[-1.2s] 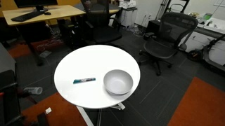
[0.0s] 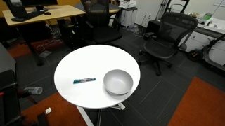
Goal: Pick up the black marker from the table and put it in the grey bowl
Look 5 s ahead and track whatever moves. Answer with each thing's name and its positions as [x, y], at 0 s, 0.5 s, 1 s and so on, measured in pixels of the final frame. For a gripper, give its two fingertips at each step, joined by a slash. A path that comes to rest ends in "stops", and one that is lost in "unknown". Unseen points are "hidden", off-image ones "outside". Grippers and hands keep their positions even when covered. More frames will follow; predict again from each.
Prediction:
gripper: [25, 17]/[19, 16] [50, 38]/[43, 31] [60, 51]/[56, 41] [65, 63]/[63, 52] [70, 73]/[69, 61] [76, 77]/[75, 66] [80, 81]/[80, 70] [84, 84]/[83, 73] [85, 86]/[85, 75] [86, 84]/[86, 79] [87, 83]/[87, 80]

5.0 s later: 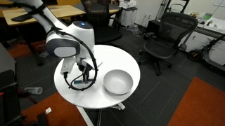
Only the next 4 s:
marker with teal cap: [85, 81] [89, 75] [96, 71] [104, 70] [111, 71] [117, 72] [117, 76] [117, 81] [117, 83]
gripper: [87, 83]/[87, 80] [91, 77]/[90, 75] [98, 72]/[98, 70] [107, 69]/[107, 67] [115, 71]/[115, 69] [119, 74]/[119, 72] [120, 78]/[119, 75] [122, 79]/[119, 69] [117, 71]/[114, 60]

